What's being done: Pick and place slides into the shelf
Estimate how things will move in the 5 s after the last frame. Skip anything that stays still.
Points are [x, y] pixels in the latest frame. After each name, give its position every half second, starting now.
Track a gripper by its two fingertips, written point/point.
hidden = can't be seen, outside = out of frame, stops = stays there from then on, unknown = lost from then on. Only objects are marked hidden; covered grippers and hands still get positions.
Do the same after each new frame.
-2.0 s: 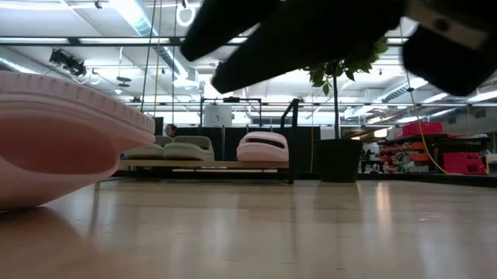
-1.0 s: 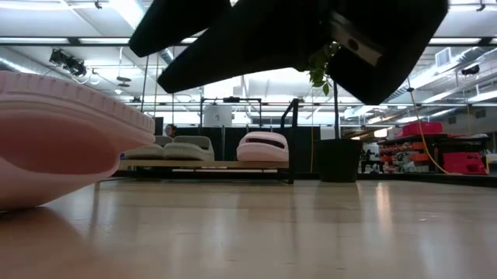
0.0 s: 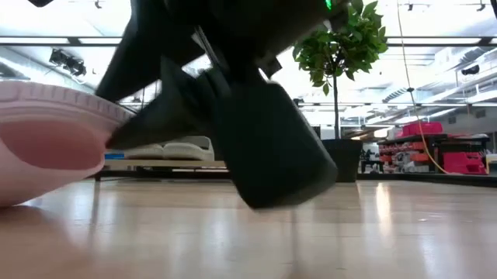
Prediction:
pink slide sandal: [50, 139] [52, 142] [75, 122] [166, 45] [247, 4] [297, 6] hidden hidden hidden hidden hidden
robot's right gripper: [117, 146]/[106, 101] [93, 145]/[86, 105] [122, 117]/[123, 110] outside outside outside outside outside outside outside outside

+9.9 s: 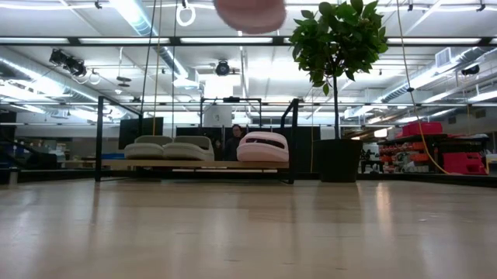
pink slide sandal: [249, 4] [217, 31] [211, 64] [215, 106] [219, 118] [220, 135] [224, 135] [222, 140] stops
robot's left gripper: outside outside [210, 38]/[211, 34] [218, 82]/[219, 78] [222, 95]/[222, 92] [225, 117]/[226, 113] [229, 114]/[230, 109] [228, 121]/[232, 113] [222, 127]/[229, 120] [216, 134]/[221, 127] [218, 56]/[220, 48]
robot's right gripper: outside outside outside outside outside [286, 5]/[285, 14] [286, 2]/[285, 12] [275, 4]/[270, 9] [249, 22]/[247, 25] [229, 49]/[226, 49] [214, 88]/[216, 81]

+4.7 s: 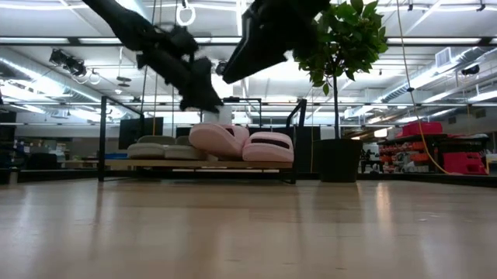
robot's left gripper: [219, 113]/[223, 106] [211, 11]/[210, 1] outside [133, 39]/[129, 31] [104, 78]/[100, 74] [103, 82]/[100, 79] stops
robot's right gripper: [225, 80]/[224, 75] [209, 95]/[212, 89] [199, 106]/[205, 98] [200, 103]/[208, 95] [184, 117]/[191, 106] [192, 130]/[199, 121] [200, 137]/[207, 129] [212, 139]/[214, 138] [212, 147]/[215, 144] [219, 153]/[224, 146] [227, 140]/[228, 138]

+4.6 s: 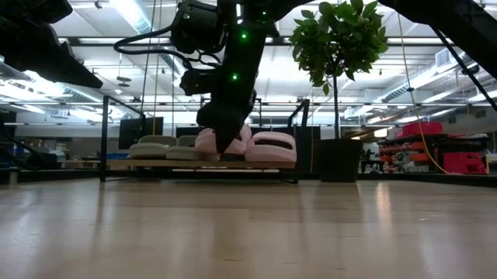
robot's right gripper: [222, 153]/[226, 145] [230, 141]/[231, 139] [233, 148]/[233, 145] [234, 148]/[234, 143] [236, 136]/[237, 132] [232, 134]/[234, 131] [230, 137]/[231, 136] [230, 140]/[232, 139] [228, 128]/[232, 127] [269, 111]/[269, 110] [279, 92]/[279, 92]

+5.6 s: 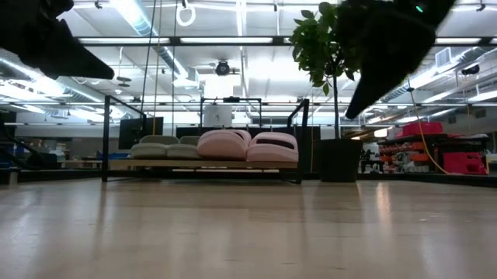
robot's left gripper: [113, 74]/[113, 72] [130, 69]/[131, 67] [154, 68]/[156, 67] [168, 72]/[170, 71] [167, 76]/[170, 75] [168, 78]/[170, 77] [169, 78]/[171, 77] [168, 82]/[170, 81] [169, 91]/[169, 91] [148, 70]/[149, 70] [145, 64]/[145, 64]
robot's right gripper: [346, 117]/[346, 117] [370, 150]/[370, 150] [363, 120]/[363, 120] [360, 119]/[360, 119] [377, 104]/[377, 104] [385, 86]/[385, 86] [400, 54]/[400, 54] [396, 62]/[395, 62] stops

